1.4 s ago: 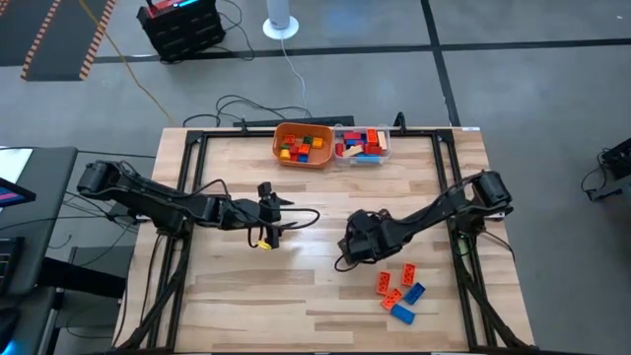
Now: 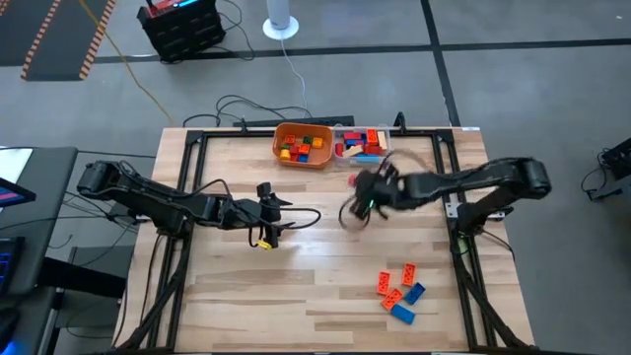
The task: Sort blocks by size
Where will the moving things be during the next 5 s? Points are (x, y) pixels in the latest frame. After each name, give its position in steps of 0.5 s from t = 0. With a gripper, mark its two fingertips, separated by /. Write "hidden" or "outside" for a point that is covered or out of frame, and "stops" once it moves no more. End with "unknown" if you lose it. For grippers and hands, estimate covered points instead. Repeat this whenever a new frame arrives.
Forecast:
red block: (354, 180) (357, 166) (360, 151) (363, 136) stops
robot's left gripper: (293, 205)/(295, 222) (295, 206)/(297, 223) (299, 208)/(301, 225) (303, 211)/(305, 228) (305, 210)/(307, 227) (307, 208)/(309, 225) (308, 207)/(309, 224) (305, 209)/(306, 226) stops
robot's right gripper: (356, 188)/(362, 180) (365, 144)/(372, 137) (367, 148)/(376, 140) (360, 199)/(366, 188) (384, 259)/(391, 248) (409, 280)/(419, 270) (385, 239)/(393, 227) (390, 236)/(386, 221) (390, 242)/(379, 228) (389, 243)/(372, 232) (384, 241)/(374, 235)

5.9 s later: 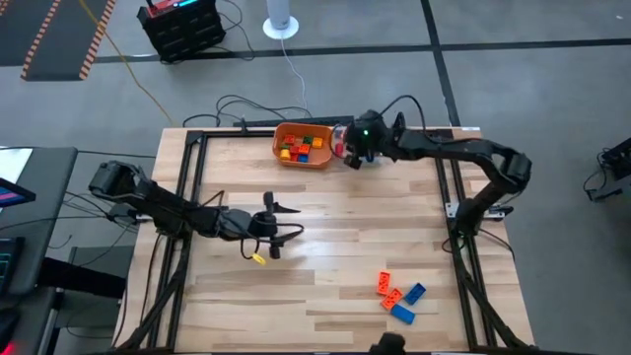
robot's right gripper: (346, 141)/(350, 131) (340, 147)/(347, 135) (353, 200)/(358, 185) (389, 265)/(394, 248) (414, 303)/(410, 285) (418, 305)/(411, 289) (413, 301)/(410, 293) (406, 249)/(403, 242) (385, 149)/(390, 143) (373, 129)/(379, 124) (363, 149)/(369, 142)

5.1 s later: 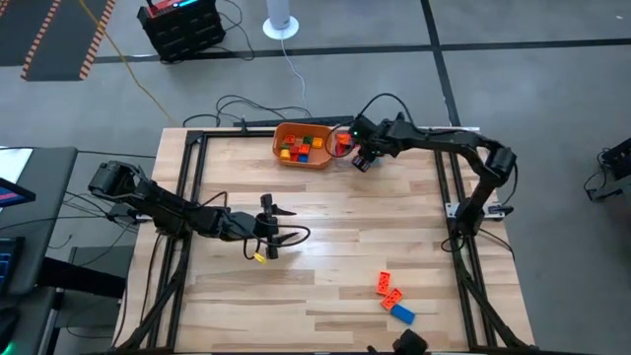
orange block: (384, 283) (384, 283) (384, 283) hidden hidden hidden hidden (356, 238) hidden hidden hidden
robot's right gripper: (365, 151)/(372, 143) (380, 204)/(385, 191) (381, 267)/(390, 257) (380, 293)/(373, 280) (394, 284)/(384, 272) (389, 280)/(375, 267) (377, 233)/(367, 220) (370, 236)/(356, 226) (368, 236)/(352, 229) (365, 237)/(350, 232) (363, 232)/(355, 228)

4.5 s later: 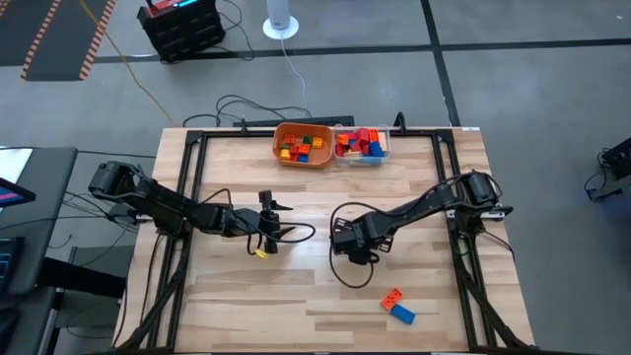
blue block: (402, 314) (402, 314) (402, 314) (402, 314) (402, 314) (402, 314) hidden hidden (400, 296) hidden hidden
robot's right gripper: (365, 237)/(350, 232) (363, 232)/(355, 228) (352, 168)/(349, 158) (345, 149)/(348, 141) (352, 151)/(356, 136) (379, 262)/(379, 245) (390, 304)/(388, 286) (397, 296)/(395, 279) (387, 271)/(385, 258) (393, 294)/(385, 277) (385, 295)/(369, 280)

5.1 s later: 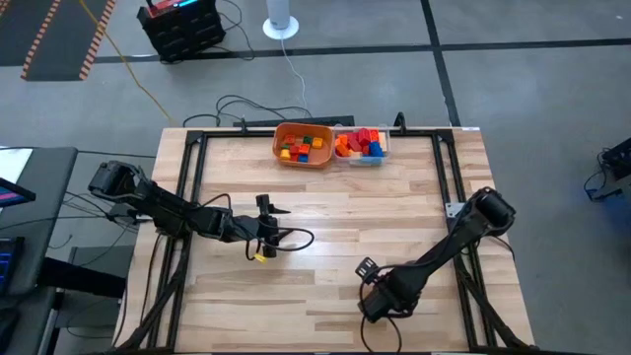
robot's right gripper: (387, 293)/(371, 279) (387, 292)/(370, 280) (382, 285)/(371, 276) (374, 242)/(367, 234) (356, 158)/(360, 149) (358, 157)/(368, 144) (359, 166)/(368, 149) (377, 266)/(384, 248) (396, 302)/(407, 286) stops

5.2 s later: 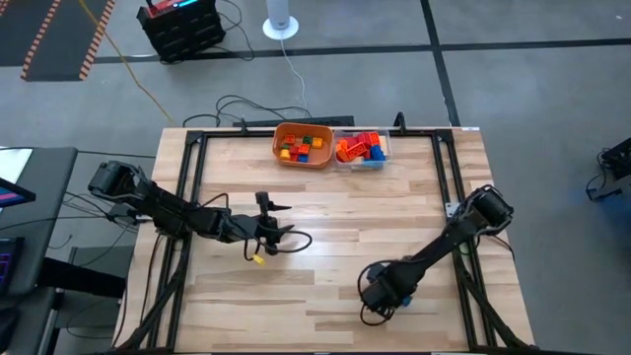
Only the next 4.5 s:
blue block: (400, 296) hidden hidden hidden hidden (355, 153) stops
robot's left gripper: (292, 208)/(295, 225) (291, 219)/(294, 236) (278, 219)/(283, 237) (277, 218)/(282, 235) (262, 211)/(269, 228) (257, 186)/(262, 199) (252, 187)/(255, 196) (248, 192)/(250, 197) (249, 209)/(249, 213) (249, 209)/(249, 213)
robot's right gripper: (393, 296)/(399, 286) (370, 236)/(374, 226) (346, 151)/(351, 142) (347, 153)/(354, 142) (360, 171)/(365, 160) (387, 184)/(392, 176) (393, 198)/(395, 191) (393, 206)/(395, 200) stops

